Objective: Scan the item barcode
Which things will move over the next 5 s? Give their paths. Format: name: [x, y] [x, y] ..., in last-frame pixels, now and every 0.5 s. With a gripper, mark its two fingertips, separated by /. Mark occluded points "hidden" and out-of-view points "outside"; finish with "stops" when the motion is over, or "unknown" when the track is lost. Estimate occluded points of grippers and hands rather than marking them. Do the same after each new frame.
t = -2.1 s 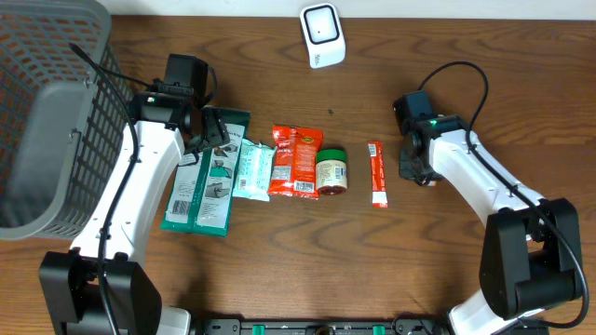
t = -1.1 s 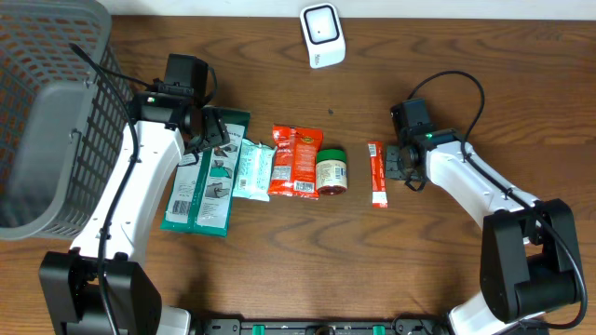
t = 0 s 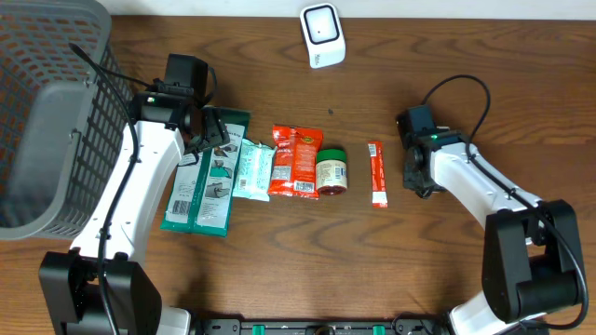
small orange box: hidden hidden hidden [389, 169] [389, 169] [389, 169] [391, 171] [422, 190] [430, 194] [430, 194] [424, 186]
robot's right gripper: [431, 180]/[437, 181] [395, 181]/[413, 182] [390, 168]/[406, 169] [410, 162]/[424, 166] [402, 159]/[412, 165] [393, 171]/[400, 175] [397, 172]/[397, 172] [435, 175]/[435, 175] [432, 172]/[449, 172] [467, 197]/[467, 197] [433, 202]/[433, 202]

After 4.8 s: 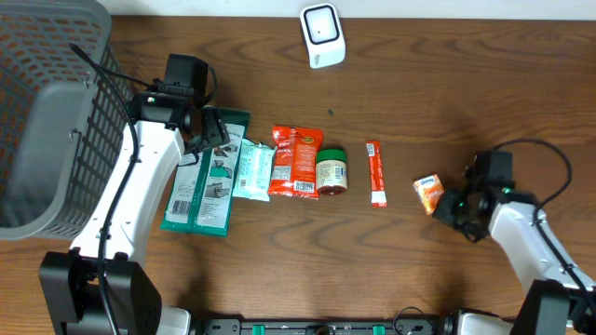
small orange box: [429, 194] [416, 174] [416, 174] [416, 174] [416, 174] [416, 174] [420, 167] [423, 161] hidden hidden hidden
robot's right gripper: [444, 214]/[444, 214] [417, 190]/[417, 190] [422, 155]/[437, 160] [419, 160]/[439, 164] [422, 173]/[433, 175] [421, 174]/[428, 175] [421, 175]/[421, 175] [422, 157]/[422, 157] [419, 163]/[419, 163] [410, 166]/[424, 162] [404, 147]/[431, 144]

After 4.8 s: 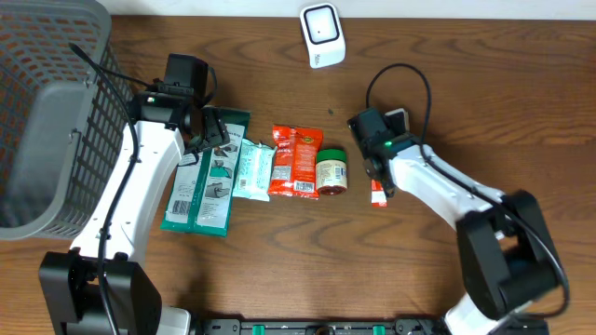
small orange box: hidden hidden [418, 167] [418, 166] [418, 166] [417, 166] [417, 167] [425, 153] hidden hidden hidden
robot's right gripper: [402, 159]/[423, 154] [415, 148]/[446, 150] [405, 162]/[429, 163] [411, 161]/[426, 161] [411, 162]/[425, 162] [406, 165]/[419, 165] [411, 166]/[421, 166] [419, 165]/[422, 165] [442, 101]/[446, 101] [395, 51]/[398, 50] [344, 36]/[347, 35]

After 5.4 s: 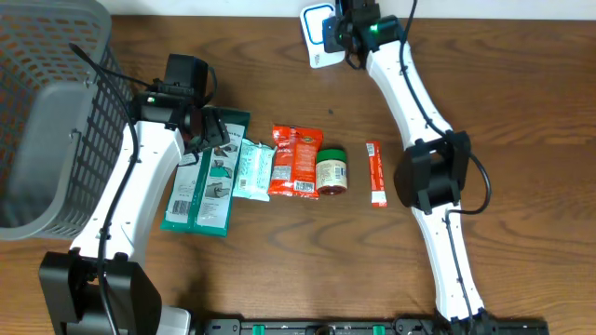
small orange box: hidden hidden hidden hidden [472, 108] [506, 168] [511, 186] [515, 185] stops
robot's right gripper: [334, 32]/[336, 32] [322, 34]/[325, 33] [331, 36]/[334, 36] [428, 51]/[433, 51] [484, 111]/[488, 112] [517, 168]/[521, 169] [510, 178]/[535, 191] [489, 161]/[518, 174] [420, 153]/[443, 161] [374, 168]/[388, 170] [365, 181]/[376, 180]

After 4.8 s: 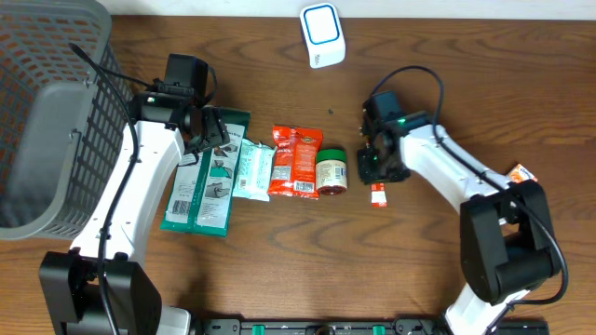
thin red stick packet: [376, 174] [376, 174] [376, 174] [376, 174] [376, 174] [376, 173] [376, 170] [374, 168] [368, 168] [361, 167] [361, 167]
robot's right gripper: [365, 178]/[377, 177] [365, 185]/[376, 184] [369, 193]/[378, 192] [368, 191]/[380, 190] [371, 195]/[383, 194] [371, 194]/[382, 193] [375, 192]/[375, 192] [374, 178]/[374, 178] [384, 182]/[384, 182] [366, 175]/[377, 176] [359, 182]/[371, 178]

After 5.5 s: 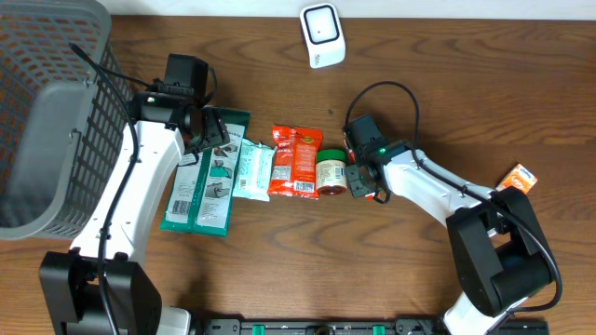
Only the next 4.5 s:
thin red stick packet: [360, 167] [369, 165] [381, 168] [378, 171] [374, 170] [374, 181] [376, 182] [384, 182] [392, 182] [396, 181]
robot's right gripper: [363, 182]/[371, 180] [373, 180]/[373, 180] [384, 182]/[384, 182] [382, 190]/[382, 190] [374, 183]/[374, 183] [375, 196]/[377, 197] [380, 197]/[383, 198] [389, 199]/[389, 199] [398, 191]/[406, 196] [403, 190]/[411, 192]

